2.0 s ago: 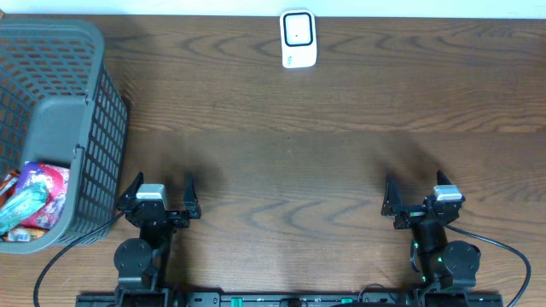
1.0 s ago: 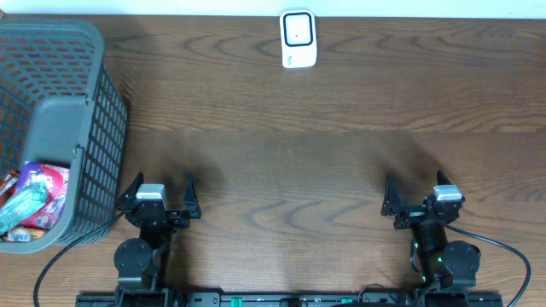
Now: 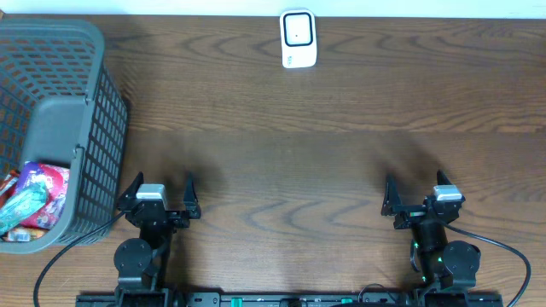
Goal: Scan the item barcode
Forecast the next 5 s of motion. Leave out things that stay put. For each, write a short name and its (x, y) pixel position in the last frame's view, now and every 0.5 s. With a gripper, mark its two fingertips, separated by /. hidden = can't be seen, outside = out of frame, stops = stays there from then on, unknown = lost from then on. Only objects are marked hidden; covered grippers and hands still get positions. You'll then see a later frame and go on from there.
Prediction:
robot's left gripper: (144, 173)/(190, 175) (144, 173)/(190, 175) (144, 173)/(190, 175) (160, 163)/(213, 186) (118, 141)/(187, 161) (140, 52)/(199, 80) (4, 54)/(67, 38) outside/(19, 60) outside/(17, 109) (35, 172)/(60, 140) (40, 183)/(64, 152)

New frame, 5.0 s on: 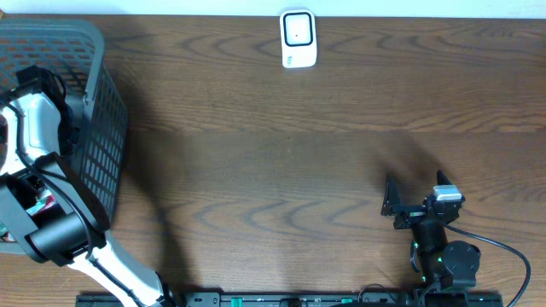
purple and pink packet: (41, 195) (41, 195) (44, 174) (22, 111) (96, 44) (223, 70) (233, 103) (235, 119) stops
teal packet: (20, 208) (20, 208) hidden (38, 214) hidden (38, 214) stops
red snack bar: hidden hidden (9, 194) (21, 195) hidden (24, 195) stops
robot's left gripper: (40, 183)/(64, 152) (59, 192)/(66, 180) (46, 162)/(47, 159) outside (102, 36)/(104, 35) (228, 79)/(231, 80) (235, 105)/(238, 106) (223, 111)/(243, 110) (188, 70)/(220, 67) outside/(32, 78) (19, 187)/(34, 144)

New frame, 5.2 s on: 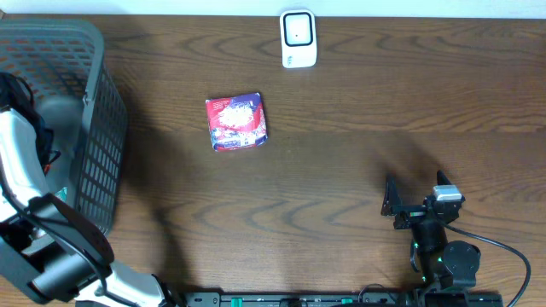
teal packet: (38, 214) (38, 214) (37, 212) (41, 181) (41, 107) (95, 62) (198, 68) (271, 91) (285, 111) (289, 119) (289, 119)
red snack bar: (24, 195) hidden hidden (32, 177) stops
robot's left gripper: (25, 196)/(37, 156) (39, 218)/(49, 183) (48, 220)/(52, 199) (52, 199)/(52, 197) (27, 98)/(29, 95) (86, 62)/(88, 60) (222, 69)/(224, 69) (275, 95)/(278, 95) (283, 113)/(285, 113) (277, 115)/(298, 113) (205, 56)/(245, 55)

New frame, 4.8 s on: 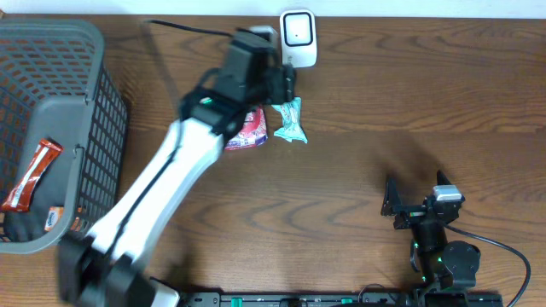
small orange box: (64, 218) (64, 218) (64, 218) (64, 218) (64, 218) (63, 218) (60, 218) hidden (9, 96) (216, 70) (311, 103)
robot's left gripper: (263, 72)/(294, 74) (91, 71)/(141, 52) (3, 152)/(26, 104) (34, 191)/(49, 150) (52, 211)/(60, 174) (62, 221)/(67, 186) (67, 219)/(70, 200) (58, 197)/(58, 195) (21, 100)/(21, 98) (212, 67)/(213, 67) (312, 103)/(314, 104)

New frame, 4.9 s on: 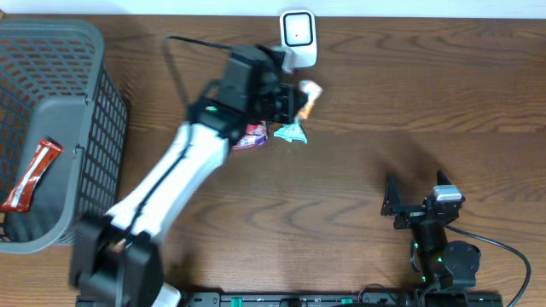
small orange box: (307, 99) (326, 117) (328, 131) stops
red snack bar: (32, 175) (32, 175) (32, 175) (32, 175) (32, 175) (32, 175) (32, 175) (32, 175) (32, 175) (41, 178) (51, 181)
robot's left gripper: (304, 96)/(306, 96) (326, 119)/(328, 120) (309, 119)/(326, 121) (250, 62)/(293, 69) (66, 70)/(127, 61) outside/(27, 95) (8, 137)/(55, 122) (10, 161)/(54, 145) (25, 163)/(66, 151) (41, 156)/(73, 146) (68, 146)/(71, 145)

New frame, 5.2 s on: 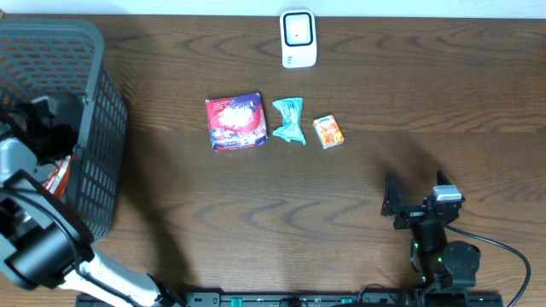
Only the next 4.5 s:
red snack bar: (55, 182) (33, 98) (108, 66) (206, 79) (238, 107) (270, 135) stops
robot's left gripper: (76, 135)/(78, 135) (10, 55)/(13, 54) (125, 18)/(128, 19) (257, 52)/(259, 53) (281, 87)/(283, 87) (268, 80)/(288, 79) (190, 61)/(230, 57) (141, 85)/(185, 76) (141, 96)/(185, 88) (141, 96)/(185, 88)

